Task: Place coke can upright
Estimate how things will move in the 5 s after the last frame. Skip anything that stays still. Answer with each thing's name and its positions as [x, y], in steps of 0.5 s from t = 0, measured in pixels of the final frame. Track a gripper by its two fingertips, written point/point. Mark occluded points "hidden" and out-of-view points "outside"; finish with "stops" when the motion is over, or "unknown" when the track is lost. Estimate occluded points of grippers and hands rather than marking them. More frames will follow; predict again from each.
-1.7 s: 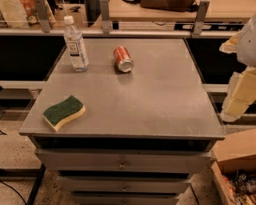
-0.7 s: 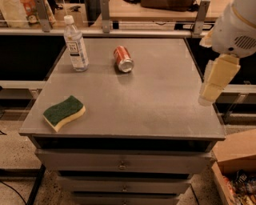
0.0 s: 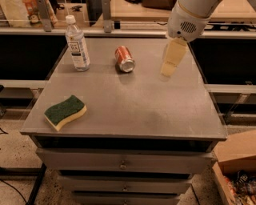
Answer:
robot gripper: [164, 78]/[168, 35] [142, 72]/[155, 33] [130, 69]/[150, 34] [124, 68]/[150, 35] [121, 65]/[152, 36] [117, 61]/[152, 37] [110, 56]/[150, 36] [105, 57]/[146, 40] [102, 59]/[143, 44] [100, 61]/[140, 48] [101, 63]/[137, 51]

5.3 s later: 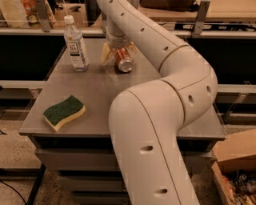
red coke can: [124, 59] [123, 59] [126, 55] [132, 48] [141, 44] [140, 48] stops
robot gripper: [104, 64]/[135, 52] [111, 63]/[129, 56] [114, 58]/[131, 50] [119, 51]/[136, 43] [125, 45]/[144, 37] [124, 48]/[143, 40] [122, 50]/[140, 41] [122, 47]/[136, 39] [124, 44]/[135, 37] stops

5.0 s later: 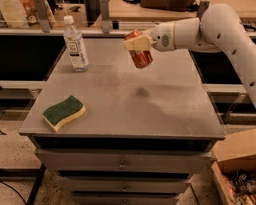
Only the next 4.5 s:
red coke can: [139, 49] [142, 50] [146, 50] [154, 52] [161, 56] [165, 60] [166, 65] [168, 66] [171, 68] [171, 68]
robot gripper: [124, 45]/[135, 37] [128, 46]/[138, 37] [134, 47]/[142, 38] [141, 50]/[149, 39] [150, 54]/[157, 42] [154, 59]/[160, 46] [156, 64]/[162, 51] [157, 67]/[163, 52] [159, 74]/[166, 50] [163, 73]/[174, 45]

